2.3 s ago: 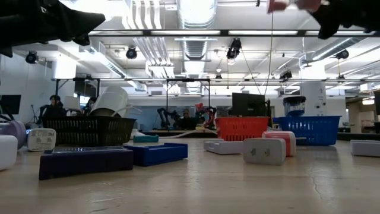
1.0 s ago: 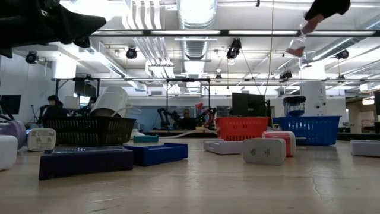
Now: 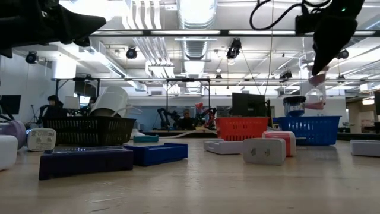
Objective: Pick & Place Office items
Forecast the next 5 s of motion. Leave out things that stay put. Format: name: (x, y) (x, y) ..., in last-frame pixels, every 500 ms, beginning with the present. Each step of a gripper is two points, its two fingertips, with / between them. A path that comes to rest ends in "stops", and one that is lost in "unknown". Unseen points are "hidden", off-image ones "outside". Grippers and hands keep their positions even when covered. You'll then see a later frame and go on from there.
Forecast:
pink hourglass: (316, 87) (317, 105) (315, 118) stops
robot's left gripper: (105, 20)/(104, 20) (105, 20)/(104, 20) (105, 20)/(104, 20) (105, 20)/(104, 20) (105, 20)/(104, 20) (105, 20)/(104, 20) (105, 21)/(105, 21) (106, 24)/(106, 23) (110, 31)/(110, 31) (112, 35)/(112, 35) (117, 36)/(117, 36)
robot's right gripper: (315, 74)/(314, 76) (313, 91)/(312, 93) (312, 105)/(313, 106) (311, 108)/(312, 109) (310, 104)/(311, 106) (290, 52)/(291, 58) (283, 4)/(280, 12) (285, 28)/(285, 28) (287, 36)/(287, 36) (288, 31)/(288, 31) (288, 39)/(288, 39)

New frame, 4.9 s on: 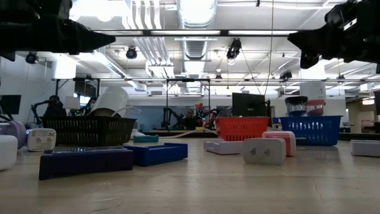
small teal box: (146, 139) (146, 139) (146, 139) (146, 139) (146, 139) (146, 139) (146, 139) (148, 138) (140, 111) (125, 67) (113, 31)
robot's left gripper: (115, 38)/(115, 38) (127, 40)/(127, 40) (130, 49)/(130, 49) (145, 67)/(145, 67) (161, 115)/(161, 117) (156, 125)/(154, 130) (149, 140)/(147, 143) (149, 145)/(148, 147) (162, 117)/(161, 116) (150, 51)/(147, 46) (114, 33)/(109, 27)
robot's right gripper: (288, 37)/(288, 37) (291, 26)/(291, 26) (298, 19)/(298, 19) (298, 20)/(298, 20) (296, 29)/(296, 29) (297, 30)/(297, 30) (297, 30)/(296, 30) (296, 30)/(296, 30) (296, 30)/(296, 30) (296, 30)/(296, 30) (294, 32)/(294, 32)

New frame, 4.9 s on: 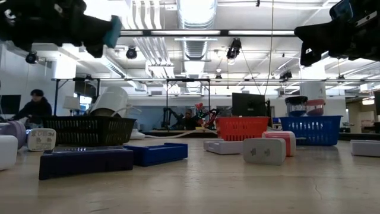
small teal box: (113, 32) (113, 31) (113, 31) (113, 31) (166, 64) (218, 97) hidden hidden hidden hidden hidden
robot's left gripper: (119, 33)/(114, 27) (107, 37)/(101, 31) (107, 40)/(101, 34) (118, 33)/(115, 26) (183, 41)/(184, 35) (234, 90)/(236, 86) (245, 125)/(247, 123) (241, 123)/(246, 120) (220, 55)/(220, 48) (137, 19)/(137, 19) (106, 36)/(106, 36)

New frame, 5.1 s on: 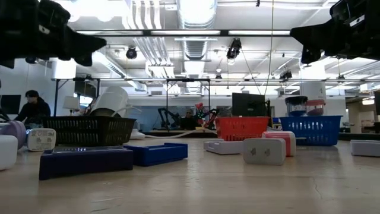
white cube with printed label: (42, 140) (42, 140) (42, 140) (42, 140) (42, 140) (42, 140) (41, 140) (41, 140) (41, 140) (45, 135) (64, 101)
robot's left gripper: (105, 42)/(105, 42) (104, 51)/(104, 51) (103, 56)/(103, 56) (101, 59)/(101, 59) (79, 57)/(79, 57) (45, 97)/(42, 94) (35, 125)/(32, 119) (35, 127)/(35, 125) (41, 136)/(41, 138) (45, 143)/(43, 144) (76, 110)/(72, 103)

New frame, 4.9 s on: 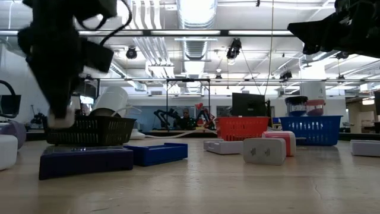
white cube with printed label: (61, 117) (77, 34) (84, 18) (86, 29) (86, 42) (92, 67) (99, 96) (104, 119) hidden hidden hidden
robot's left gripper: (65, 125)/(62, 121) (92, 41)/(78, 23) (98, 26)/(86, 10) (96, 45)/(87, 33) (94, 51)/(85, 39) (99, 58)/(99, 48) (105, 99)/(109, 96) (101, 120)/(105, 121) (97, 128)/(102, 129) (105, 118)/(108, 118) (117, 65)/(113, 63)

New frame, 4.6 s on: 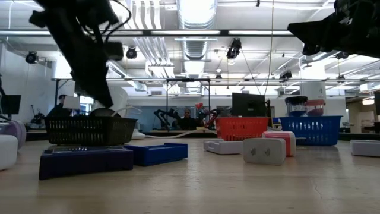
robot's left gripper: (110, 109)/(112, 108) (118, 53)/(114, 51) (110, 41)/(109, 41) (102, 48)/(102, 48) (101, 61)/(101, 61) (101, 62)/(100, 62) (101, 50)/(100, 49) (88, 56)/(88, 56) (36, 86)/(32, 84) outside outside

